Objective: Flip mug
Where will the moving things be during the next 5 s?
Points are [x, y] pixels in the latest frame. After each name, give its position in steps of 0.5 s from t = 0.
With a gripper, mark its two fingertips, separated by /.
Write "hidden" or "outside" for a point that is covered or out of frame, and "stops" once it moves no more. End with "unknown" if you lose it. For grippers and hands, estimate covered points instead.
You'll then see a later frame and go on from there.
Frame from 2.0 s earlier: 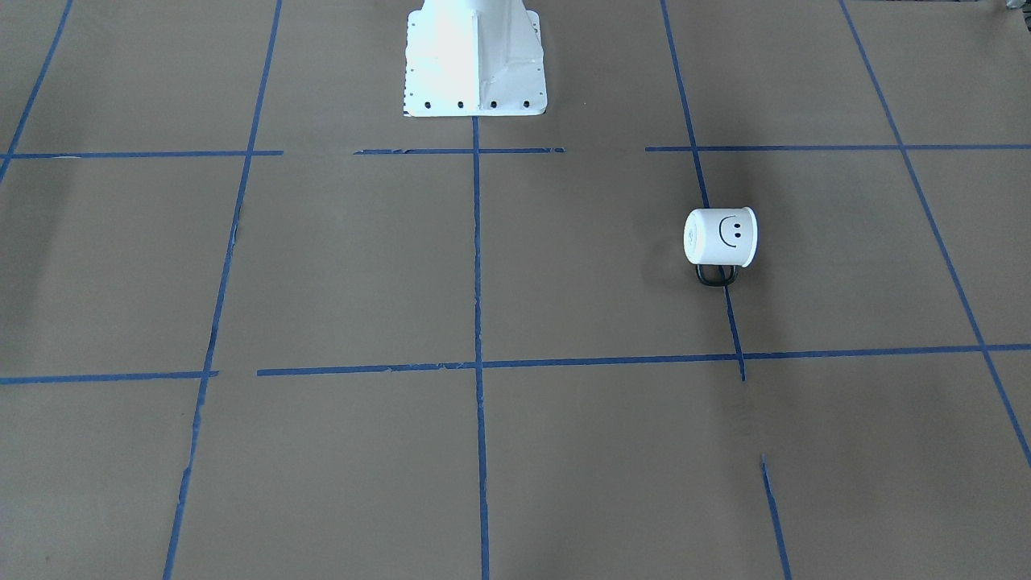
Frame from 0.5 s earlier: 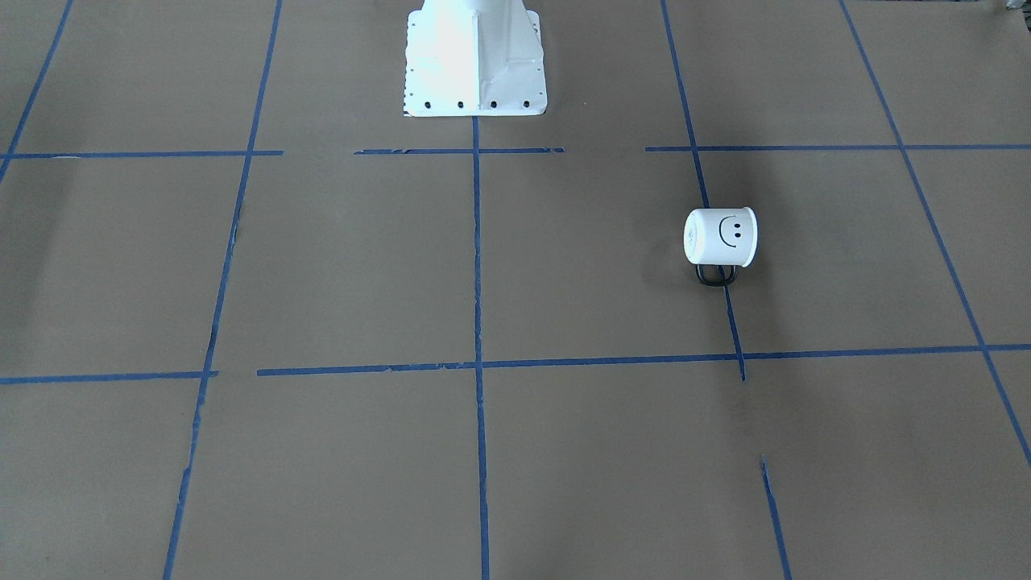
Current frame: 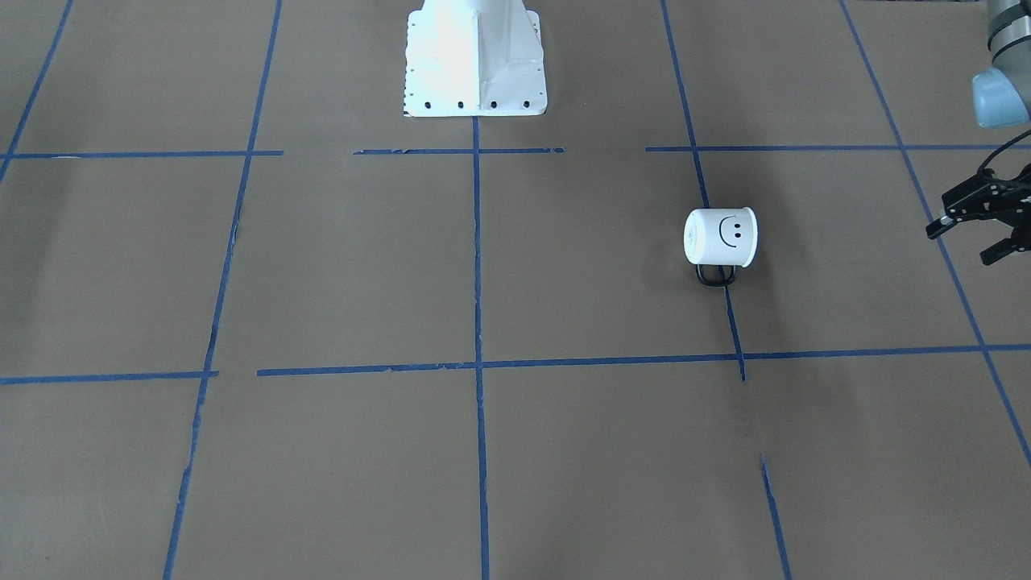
white smiley mug: [720, 240] [720, 240] [720, 240] [720, 240] [720, 240] [721, 240] [722, 238] [723, 237] [693, 240] [649, 244] [594, 248]
robot's left gripper: [986, 260]/[933, 235] [898, 257]/[857, 230] [855, 249]/[820, 221] [813, 260]/[780, 236] [798, 245]/[774, 220] [762, 238]/[743, 211] [732, 244]/[712, 218] [710, 229]/[702, 218] [690, 211]/[689, 209] [645, 219]/[644, 218] [560, 253]/[558, 253]

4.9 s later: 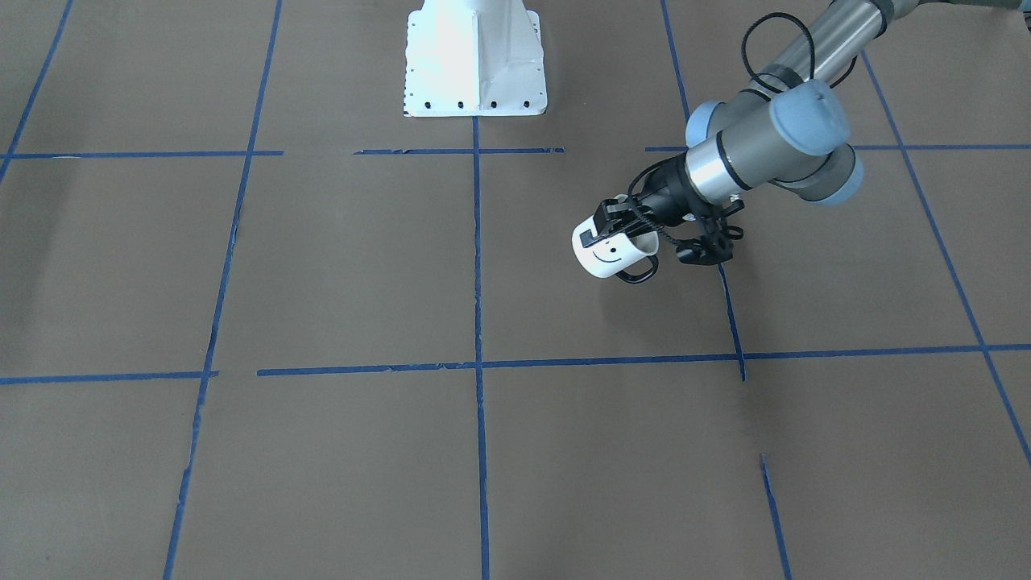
white smiley mug: [615, 246] [528, 253] [475, 253] [479, 241] [483, 228] stops
robot's left gripper: [586, 244]/[584, 243] [485, 262]/[482, 262] [446, 269]/[444, 270] [465, 241]/[463, 241] [459, 233]/[456, 233] [460, 239]/[457, 239] [477, 233]/[442, 242] [494, 216]/[438, 226] [562, 223]/[503, 224] [732, 266]/[669, 258] [943, 268]/[874, 256]

